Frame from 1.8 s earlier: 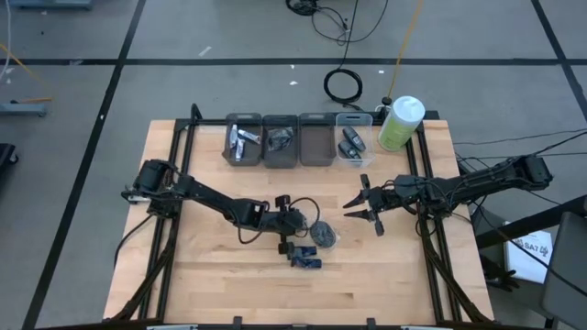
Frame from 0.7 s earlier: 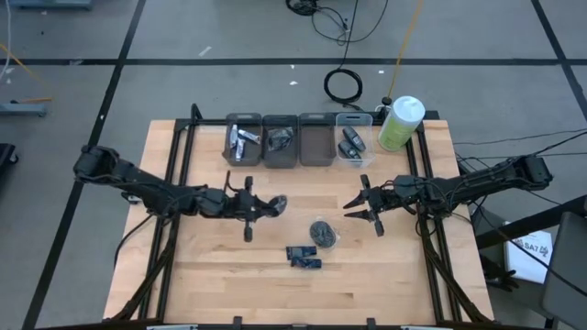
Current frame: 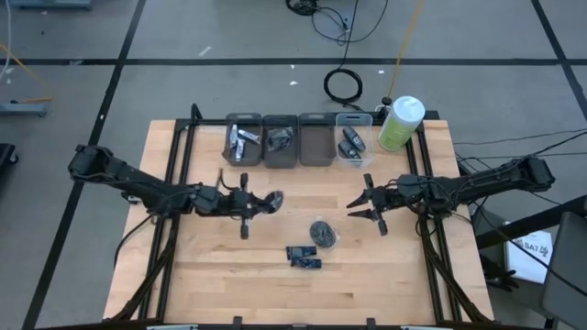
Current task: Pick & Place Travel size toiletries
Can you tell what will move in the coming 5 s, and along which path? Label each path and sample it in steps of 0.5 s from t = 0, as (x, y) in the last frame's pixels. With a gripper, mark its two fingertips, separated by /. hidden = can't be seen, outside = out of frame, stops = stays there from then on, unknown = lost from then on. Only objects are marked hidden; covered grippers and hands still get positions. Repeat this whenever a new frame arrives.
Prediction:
round black item in plastic wrap: (272, 202) (256, 192) (250, 187) (249, 174) (268, 153) (281, 139) stops
robot's left gripper: (275, 206)/(275, 206) (258, 196)/(258, 196) (252, 190)/(252, 190) (249, 176)/(249, 177) (265, 160)/(265, 160) (281, 129)/(281, 129) (284, 126)/(284, 126) (285, 127)/(286, 128) (283, 128)/(286, 130) (280, 128)/(290, 133) (304, 153)/(308, 164)
robot's right gripper: (348, 213)/(346, 207) (360, 212)/(359, 206) (361, 200)/(361, 194) stops

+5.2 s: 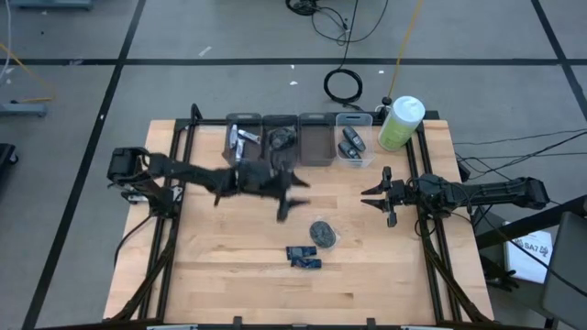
round black item in plastic wrap: (323, 234) (323, 234) (323, 234) (323, 234) (323, 234) (323, 234) (322, 234) (322, 234) (322, 233) (317, 214) (317, 200)
robot's left gripper: (312, 186)/(311, 200) (319, 224)/(318, 227) (312, 224)/(312, 224) (255, 194)/(255, 194) (247, 193)/(247, 194) (247, 192)/(247, 193) (247, 192)/(247, 193) (247, 192)/(247, 193) (247, 192)/(247, 193) (249, 194)/(249, 195) (279, 195)/(280, 198)
robot's right gripper: (361, 200)/(361, 195) (361, 200)/(361, 195) (361, 200)/(361, 194) (363, 195)/(363, 190) (367, 188)/(366, 183) (339, 233)/(337, 220) (329, 245)/(327, 232) (330, 243)/(329, 234) (329, 239)/(329, 239) (325, 221)/(325, 221) (326, 204)/(326, 204)

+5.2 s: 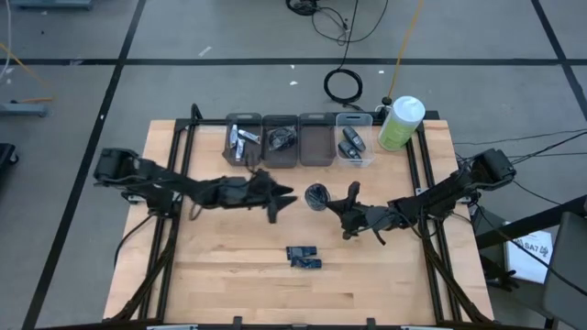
round black item in plastic wrap: (317, 197) (317, 197) (317, 197) (317, 197) (318, 198) (318, 198) (316, 197) (308, 193) (297, 185) (286, 177) (284, 166)
robot's left gripper: (295, 189)/(298, 197) (312, 187)/(318, 197) (316, 192)/(320, 200) (317, 195)/(319, 199) (317, 196)/(318, 198) (317, 196)/(318, 197) (317, 194)/(317, 195) (303, 185)/(304, 186) (284, 174)/(284, 175) (283, 175)/(283, 176) (277, 163)/(278, 164)
robot's right gripper: (325, 204)/(325, 204) (325, 204)/(325, 204) (325, 204)/(325, 204) (325, 204)/(325, 204) (325, 204)/(325, 204) (325, 205)/(325, 203) (329, 219)/(330, 205) (357, 213)/(356, 200) (365, 207)/(362, 196) (370, 194)/(369, 183) (370, 193)/(369, 183)

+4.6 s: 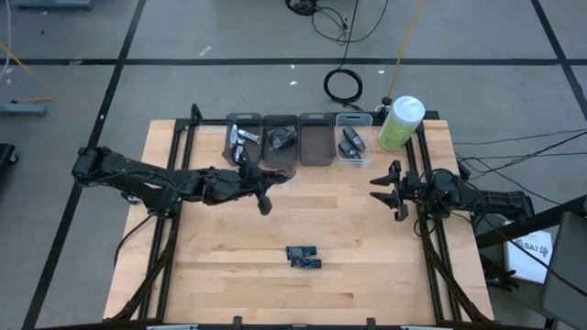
round black item in plastic wrap: (283, 175) (284, 163) (285, 151) (285, 139) (284, 139) (283, 138) (283, 138) (282, 138) (282, 140) (281, 143) (279, 145)
robot's left gripper: (282, 173)/(282, 174) (275, 158)/(276, 158) (271, 133)/(272, 134) (271, 129)/(275, 131) (271, 129)/(278, 132) (268, 128)/(281, 134) (282, 144)/(292, 150) (272, 144)/(284, 150) (266, 145)/(279, 151) (274, 147)/(287, 152) (285, 150)/(295, 159)

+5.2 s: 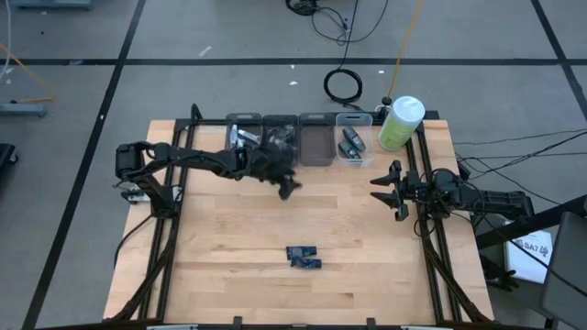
small dark blue tube: (301, 252) (301, 252) (301, 252) hidden hidden hidden hidden (307, 220) (309, 202) stops
robot's left gripper: (297, 174)/(302, 185) (303, 221)/(303, 238) (310, 240)/(308, 258) (301, 239)/(301, 255) (280, 232)/(283, 248) (279, 236)/(281, 247) (285, 232)/(285, 235) (305, 221)/(305, 223) (312, 205)/(312, 206) stops
robot's right gripper: (370, 193)/(369, 183) (370, 193)/(369, 183) (370, 193)/(369, 183) (370, 193)/(369, 183) (370, 193)/(369, 183) (370, 194)/(369, 183) (370, 193)/(369, 183) (370, 193)/(369, 183) (367, 186)/(367, 177) (351, 197)/(350, 181) (317, 203)/(317, 185)

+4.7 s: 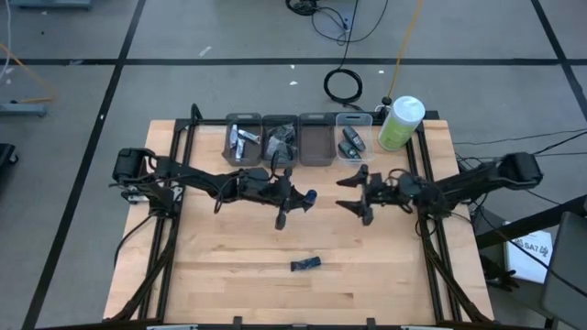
small dark blue tube: (309, 200) (309, 200) (309, 201) (311, 199) (319, 188) (327, 177) (331, 163) (324, 143) (320, 141) (318, 146) (316, 150)
robot's left gripper: (312, 203)/(312, 203) (312, 202)/(312, 203) (312, 202)/(312, 203) (313, 200)/(313, 206) (304, 178)/(307, 198) (287, 180)/(290, 203) (265, 165)/(273, 187) (258, 156)/(268, 174) (263, 156)/(275, 173) (267, 161)/(277, 178) (281, 185)/(285, 205)
robot's right gripper: (336, 200)/(336, 183) (310, 208)/(309, 189) (306, 205)/(306, 193) (306, 202)/(306, 196) (306, 199)/(307, 193) (321, 178)/(322, 172) (329, 160)/(331, 155) (316, 134)/(319, 130) (315, 132)/(319, 128) (313, 135)/(320, 127) (302, 169)/(301, 157)

